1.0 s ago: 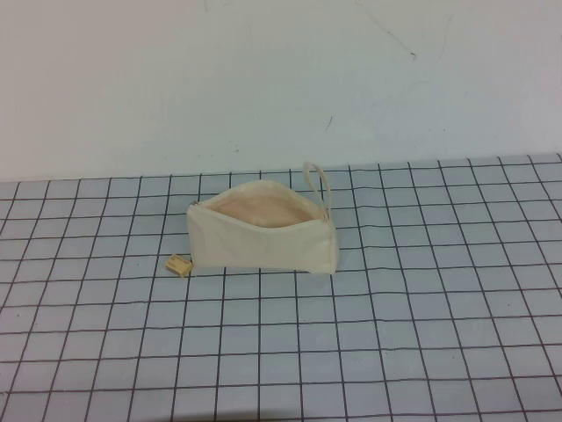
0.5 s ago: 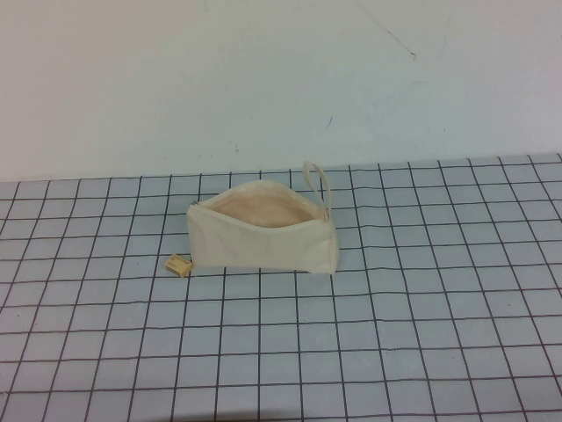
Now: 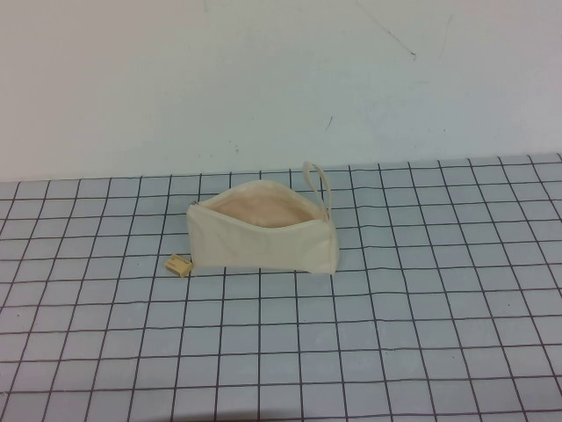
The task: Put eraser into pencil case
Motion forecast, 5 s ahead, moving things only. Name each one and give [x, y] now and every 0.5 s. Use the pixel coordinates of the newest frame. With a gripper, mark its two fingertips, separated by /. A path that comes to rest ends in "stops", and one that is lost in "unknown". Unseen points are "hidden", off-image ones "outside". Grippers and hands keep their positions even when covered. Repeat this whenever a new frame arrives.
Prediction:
small yellow eraser: [178, 266] [178, 266] [178, 266] [178, 266] [178, 266] [178, 266] hidden hidden hidden [238, 150] [250, 211]
robot's left gripper: outside outside outside outside [60, 220]/[60, 220] [123, 232]/[128, 234] [167, 250]/[200, 274] [169, 253]/[200, 271] [177, 274]/[192, 284] [231, 143]/[246, 153] [224, 127]/[249, 145]

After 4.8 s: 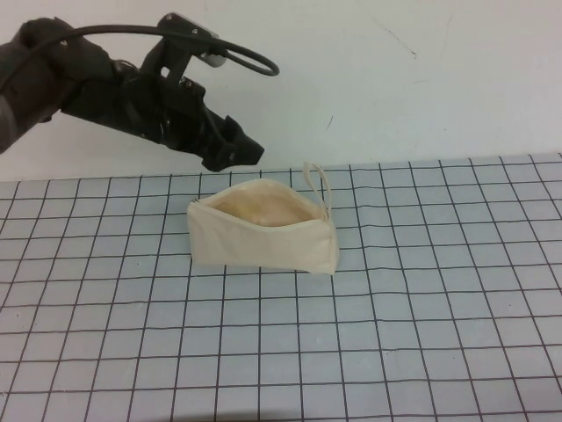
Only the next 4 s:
robot's left gripper: [228, 134]/[257, 156] [149, 5]/[151, 6] outside outside outside outside outside outside outside

